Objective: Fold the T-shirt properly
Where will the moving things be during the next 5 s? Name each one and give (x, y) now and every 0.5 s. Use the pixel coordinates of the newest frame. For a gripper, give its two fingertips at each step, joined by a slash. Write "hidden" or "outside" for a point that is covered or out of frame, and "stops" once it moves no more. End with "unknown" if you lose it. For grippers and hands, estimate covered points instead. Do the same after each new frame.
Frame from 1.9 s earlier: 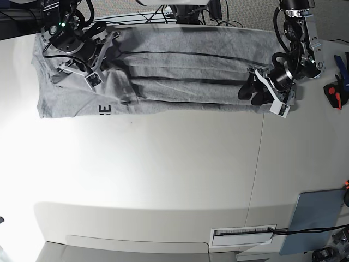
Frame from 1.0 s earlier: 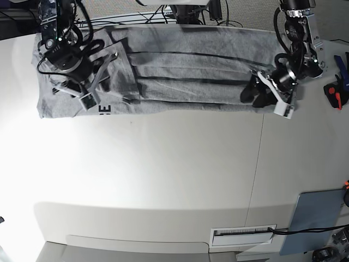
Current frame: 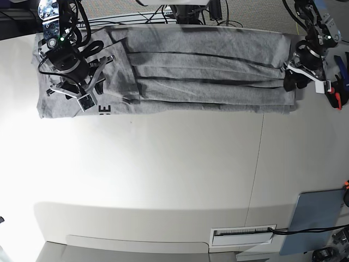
robot's left gripper: (299, 90)/(288, 93) (302, 97)/(290, 100) (310, 104)/(298, 105) (305, 97)/(294, 99) (298, 96)/(291, 97) (295, 98)/(291, 99) (290, 95)/(289, 95) (301, 86)/(300, 87) (304, 79)/(298, 79) (298, 77)/(288, 78) (292, 74)/(282, 74)

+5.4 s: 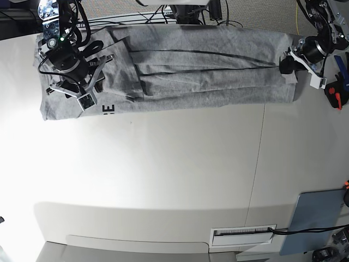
grey printed T-shirt: (165, 70) (170, 71) (173, 73) (157, 73) (147, 73) (144, 73) stops
robot's left gripper: (286, 75)/(283, 75) (294, 84)/(292, 84) (290, 88)/(289, 87) (209, 82)/(207, 82) (173, 84)/(171, 83) (170, 78)/(168, 77) (153, 92)/(141, 78) (192, 80)/(192, 80) (176, 76)/(176, 76) (148, 103)/(148, 103) (194, 132)/(183, 125)
robot's right gripper: (100, 84)/(89, 90) (89, 89)/(78, 94) (66, 98)/(55, 101) (37, 102)/(26, 102) (37, 102)/(25, 102) (37, 101)/(26, 101) (37, 101)/(26, 101) (37, 102)/(25, 102) (37, 101)/(26, 101) (37, 101)/(26, 101) (51, 81)/(42, 82)

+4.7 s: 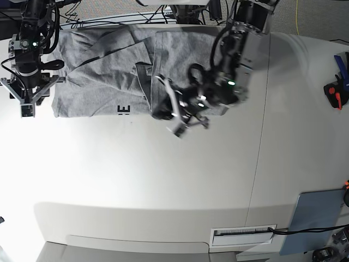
grey printed T-shirt: (143, 73) (143, 73) (143, 73) (143, 73) (144, 73) (145, 72) (144, 73) (131, 77) (146, 77) (160, 78) (173, 78)
robot's left gripper: (157, 119)/(156, 119) (204, 132)/(192, 125) (216, 132)/(205, 126) (215, 132)/(204, 126) (215, 132)/(204, 126) (215, 132)/(204, 126) (216, 132)/(205, 126) (215, 122)/(204, 116) (219, 101)/(208, 95) (221, 78)/(210, 73) (221, 78)/(210, 73)
robot's right gripper: (40, 97)/(29, 98) (60, 76)/(51, 77) (57, 74)/(44, 77) (61, 73)/(42, 72) (74, 70)/(59, 70) (92, 68)/(78, 71) (88, 68)/(86, 68) (58, 85)/(57, 85) (113, 89)/(111, 90) (161, 78)/(158, 79) (190, 76)/(188, 78)

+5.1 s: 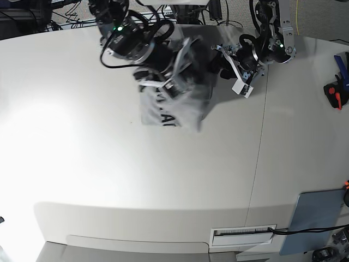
grey printed T-shirt: (176, 79) (178, 76) (181, 74) (181, 74) (184, 75) (189, 76) (190, 76) (190, 76) (192, 78) (194, 92) (195, 94)
robot's left gripper: (221, 78)/(210, 73) (222, 80)/(210, 75) (249, 108)/(237, 104) (219, 109)/(208, 101) (222, 119)/(216, 117) (262, 124)/(246, 121) (221, 82)/(220, 81) (219, 48)/(218, 47) (225, 67)/(224, 66) (240, 100)/(240, 100) (238, 122)/(237, 122)
robot's right gripper: (205, 71)/(198, 78) (233, 70)/(222, 85) (185, 104)/(169, 113) (92, 123)/(76, 125) (77, 108)/(61, 109) (77, 108)/(61, 109) (95, 115)/(94, 116) (100, 119)/(99, 119) (145, 125)/(144, 126) (133, 107)/(132, 107) (125, 108)/(124, 108)

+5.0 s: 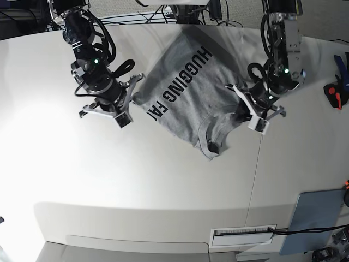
robot's left gripper: (238, 122)/(237, 122) (245, 82)/(245, 82) (249, 106)/(248, 106) (230, 129)/(229, 129) (232, 140)/(231, 140) (249, 125)/(248, 125) (260, 84)/(259, 84) (270, 20)/(270, 20) outside (238, 0)/(237, 0) (237, 13)/(233, 13)
robot's right gripper: (125, 108)/(124, 108) (129, 113)/(128, 113) (143, 93)/(143, 93) (146, 72)/(146, 72) (137, 67)/(136, 67) (108, 70)/(107, 70) (81, 41)/(81, 41) (78, 2)/(78, 2) outside outside outside

